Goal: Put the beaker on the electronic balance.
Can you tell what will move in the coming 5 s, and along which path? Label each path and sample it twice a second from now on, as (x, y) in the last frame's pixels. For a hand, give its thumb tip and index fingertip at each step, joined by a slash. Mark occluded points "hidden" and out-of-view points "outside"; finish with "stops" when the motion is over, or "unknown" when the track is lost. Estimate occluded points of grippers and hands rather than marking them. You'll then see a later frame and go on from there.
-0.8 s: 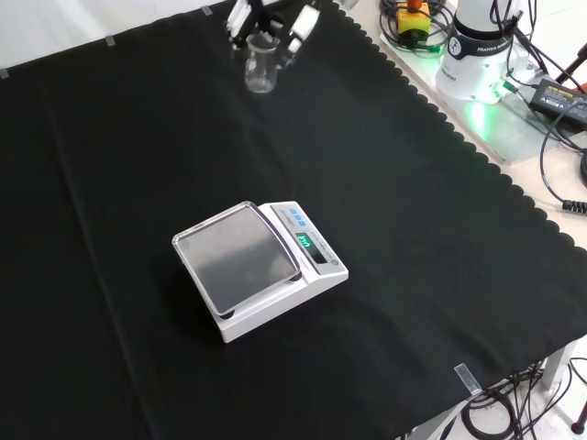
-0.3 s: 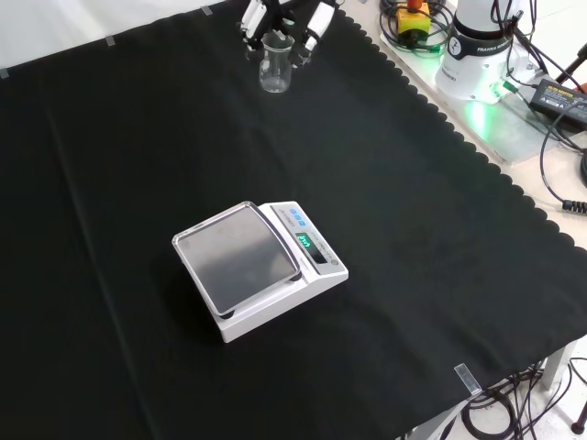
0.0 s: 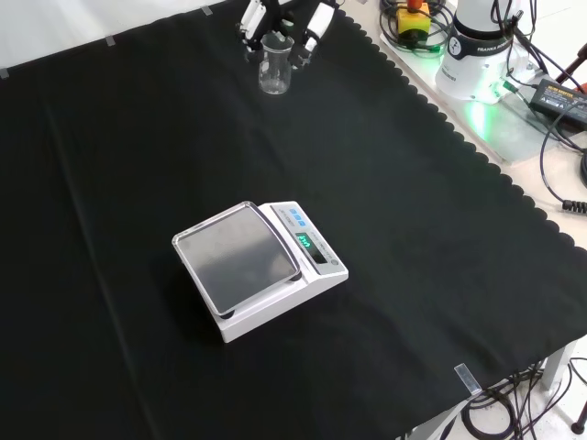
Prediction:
clear glass beaker: (275, 63) (268, 93) (255, 121) (244, 172) (234, 215) (229, 223) (231, 232) (233, 238) stops
five-fingered robot hand: (295, 67)/(249, 57) (287, 94)/(243, 91) (277, 121)/(228, 117) (263, 173)/(219, 174) (250, 217)/(211, 222) (244, 227)/(206, 230) (245, 236)/(207, 239) (246, 245)/(210, 247) (249, 251)/(212, 250) (253, 254)/(205, 251) (263, 245)/(194, 241)

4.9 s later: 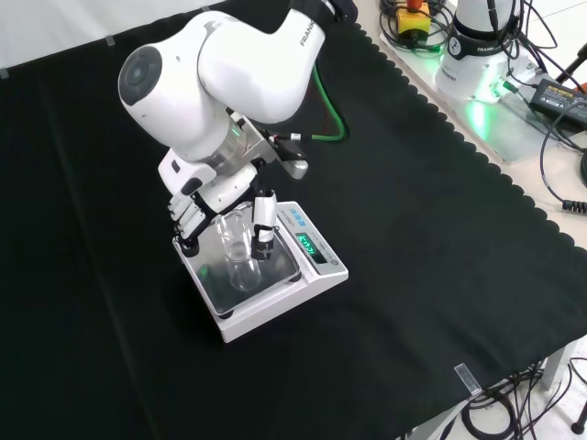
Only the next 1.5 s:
five-fingered robot hand: (260, 256)/(191, 253) (276, 201)/(206, 191) (293, 146)/(221, 129) (310, 92)/(237, 67)

